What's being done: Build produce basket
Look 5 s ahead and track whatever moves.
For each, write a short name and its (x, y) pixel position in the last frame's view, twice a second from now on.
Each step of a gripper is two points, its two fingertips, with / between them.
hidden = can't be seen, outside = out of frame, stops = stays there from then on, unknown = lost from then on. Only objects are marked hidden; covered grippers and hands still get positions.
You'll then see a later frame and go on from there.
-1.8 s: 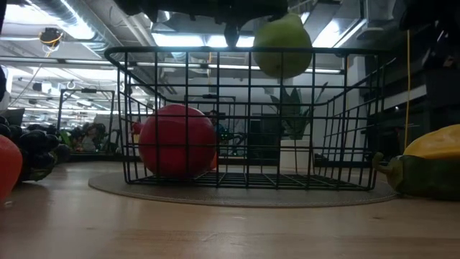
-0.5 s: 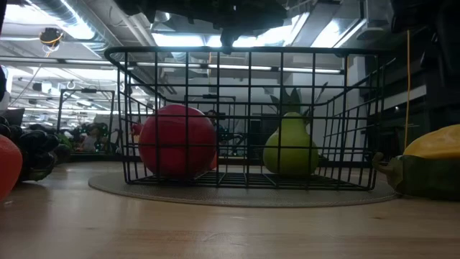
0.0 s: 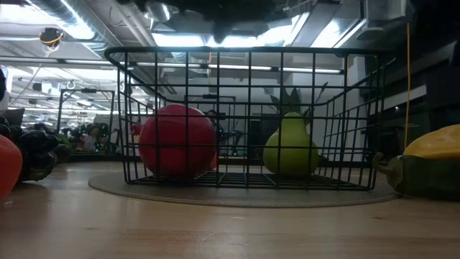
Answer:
yellow starfruit: (444, 149) (444, 149) (444, 149) (444, 149) (444, 149) (444, 149) (444, 149) (443, 150) (442, 150) (431, 110) (381, 59)
robot's left gripper: (271, 12)/(273, 5) outside (224, 9)/(224, 3) (223, 12)/(224, 7) (223, 14)/(224, 9) (222, 15)/(223, 11) (220, 20)/(221, 15) (219, 20)/(221, 16) (219, 21)/(220, 17) (219, 21)/(220, 17) (214, 29)/(215, 25)
robot's right gripper: outside outside outside outside outside outside outside outside outside outside (377, 45)/(377, 45)

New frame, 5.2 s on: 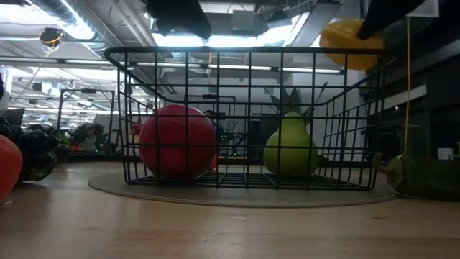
yellow starfruit: (351, 44) (328, 35) (295, 43) (279, 36) (262, 28) (247, 23) (243, 31) (247, 48) (228, 112) (216, 150) (216, 150)
robot's left gripper: (210, 34)/(211, 31) (197, 24)/(197, 21) (166, 21)/(166, 18) (160, 26)/(160, 23) stops
robot's right gripper: (362, 39)/(362, 39) (338, 31)/(338, 31) (305, 39)/(305, 39) (283, 44)/(284, 45) (267, 27)/(270, 31) (258, 13)/(257, 22) (250, 12)/(250, 21) (254, 35)/(263, 48) (253, 41)/(261, 51) (329, 46)/(330, 58) (446, 40)/(430, 53)

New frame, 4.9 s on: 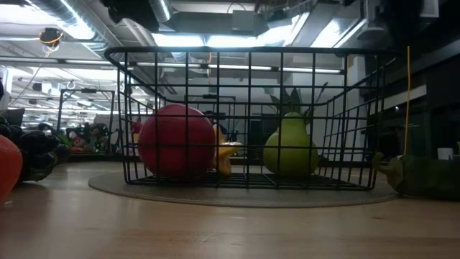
dark green cucumber: (433, 177) (433, 177) (433, 177) (435, 177) (436, 178) (435, 170) (436, 152) (388, 33) (304, 19) (291, 23) (283, 29)
robot's left gripper: (159, 29)/(160, 26) (159, 29)/(160, 26) (159, 29)/(160, 26) (163, 38)/(164, 36) (165, 42)/(166, 40) stops
robot's right gripper: (415, 46)/(407, 55) outside outside outside outside outside outside (412, 48)/(408, 49) (319, 37)/(319, 37) (318, 72)/(317, 73) (308, 52)/(307, 54)

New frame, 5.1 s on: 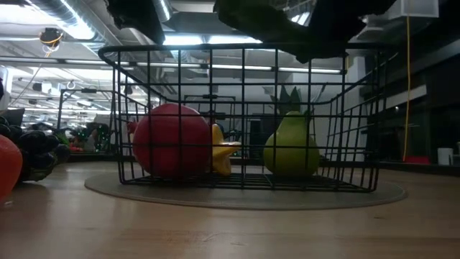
yellow starfruit: (216, 150) (216, 150) (218, 150) (218, 150) (222, 150) (223, 150) stops
dark green cucumber: (280, 30) (302, 79) (290, 89) (276, 96) (277, 155) (277, 160) stops
red pomegranate: (172, 142) (172, 142) (173, 142) (173, 142) (173, 142) (175, 142) (183, 142) stops
robot's left gripper: (165, 42)/(166, 40) (165, 42)/(166, 40) (165, 42)/(166, 40) (165, 42)/(166, 40) (165, 42)/(166, 40) (165, 42)/(166, 40) (165, 42)/(166, 40) (165, 42)/(166, 40) (168, 43)/(170, 42) (170, 82)/(171, 80) (178, 130)/(178, 127)
robot's right gripper: (302, 56)/(302, 58) (321, 98)/(321, 98) (308, 103)/(308, 102) (292, 95)/(291, 94) (291, 100)/(289, 96) (296, 110)/(291, 105) (294, 113)/(290, 108) (314, 83)/(306, 77) (365, 50)/(364, 47) (374, 94)/(377, 95) (378, 107)/(381, 111)

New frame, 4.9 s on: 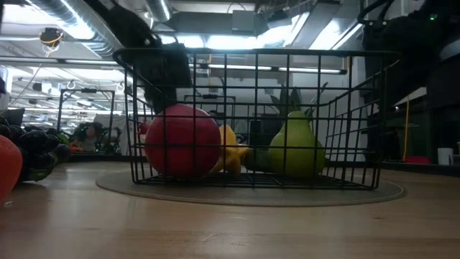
orange fruit cluster with leaves: hidden hidden hidden hidden hidden (241, 36) (259, 2) (284, 12) (279, 24) (266, 110) (262, 130)
robot's left gripper: (179, 121)/(178, 118) (183, 139)/(182, 137) (183, 141)/(182, 138) (179, 145)/(179, 145) (196, 110)/(196, 110) (233, 17)/(233, 17) outside outside (262, 1)/(262, 1) (260, 6)/(261, 4) (246, 22)/(247, 18)

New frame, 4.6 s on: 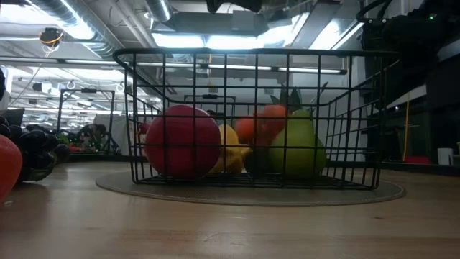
yellow starfruit: (226, 150) (223, 151) (219, 152) stops
orange fruit cluster with leaves: (263, 127) (261, 131) (259, 136) stops
dark purple eggplant: (52, 154) (52, 154) (52, 154) (52, 154) (52, 154) (56, 155) (62, 156) (65, 157) (65, 157) (79, 159) (89, 159)
robot's left gripper: (260, 7)/(261, 3) (234, 32)/(234, 28) (104, 68)/(101, 67) (88, 66)/(91, 68) (63, 118)/(68, 121) (32, 141)/(38, 146) (76, 151)/(82, 154) (58, 115)/(62, 116) (22, 143)/(26, 146) (86, 152)/(92, 153) (112, 140)/(117, 140)

